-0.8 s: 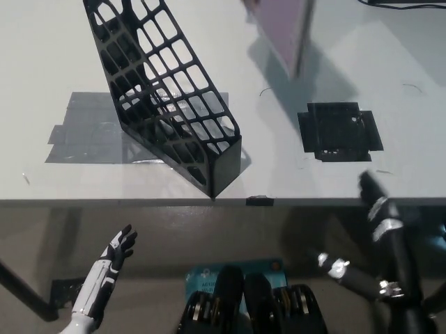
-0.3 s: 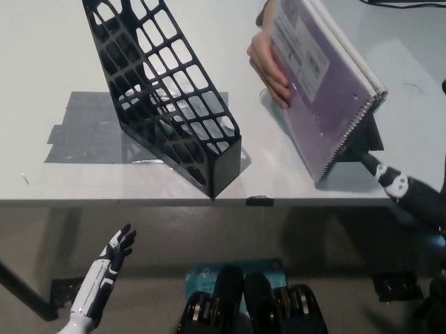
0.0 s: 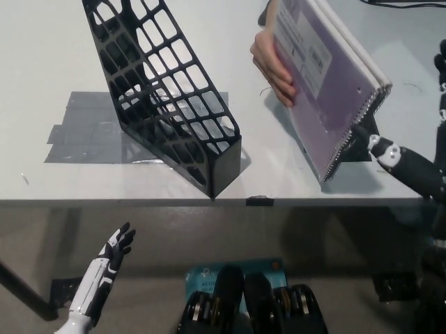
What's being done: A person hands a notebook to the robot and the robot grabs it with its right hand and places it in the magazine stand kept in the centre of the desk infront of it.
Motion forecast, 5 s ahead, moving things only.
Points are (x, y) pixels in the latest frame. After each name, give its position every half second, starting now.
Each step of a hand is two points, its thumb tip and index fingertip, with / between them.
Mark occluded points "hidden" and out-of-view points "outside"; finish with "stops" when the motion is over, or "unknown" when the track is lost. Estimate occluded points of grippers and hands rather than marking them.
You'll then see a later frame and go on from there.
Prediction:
purple spiral notebook: (328, 70) (334, 61) (339, 63) (320, 71) (306, 88) (304, 88) (310, 49) (289, 16) (246, 23) (220, 24) (203, 15)
left robot hand: (119, 230)/(128, 223) (120, 228)/(129, 221) (120, 225)/(129, 218) (121, 224)/(130, 217) (123, 223)/(132, 216) stops
right robot hand: (354, 128)/(444, 42) (328, 116)/(414, 28) (298, 83)/(383, 2) (294, 85)/(357, 33) (288, 95)/(337, 63) (298, 87)/(344, 61) (323, 36)/(369, 21) (321, 3)/(370, 0) (267, 0)/(320, 0) (236, 0)/(292, 0) (225, 0)/(282, 0)
human hand: (309, 58)/(293, 83) (314, 47)/(299, 71) (321, 46)/(307, 70) (299, 55)/(284, 79) (279, 73)/(265, 100) outside outside outside outside outside outside

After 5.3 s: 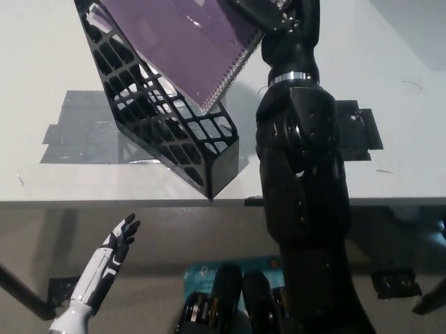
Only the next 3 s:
purple spiral notebook: (190, 14) (184, 22) (165, 54) (159, 66) (157, 71) stops
left robot hand: (125, 221)/(134, 214) (125, 217)/(134, 210) (126, 211)/(136, 204) (127, 206)/(137, 199) (128, 200)/(138, 193) (128, 201)/(138, 194) (127, 217)/(137, 210)
right robot hand: (213, 0)/(268, 0) (192, 0)/(248, 0) (152, 0)/(226, 0) (158, 0)/(239, 0) outside (362, 31)/(445, 0) (324, 214)/(382, 120)

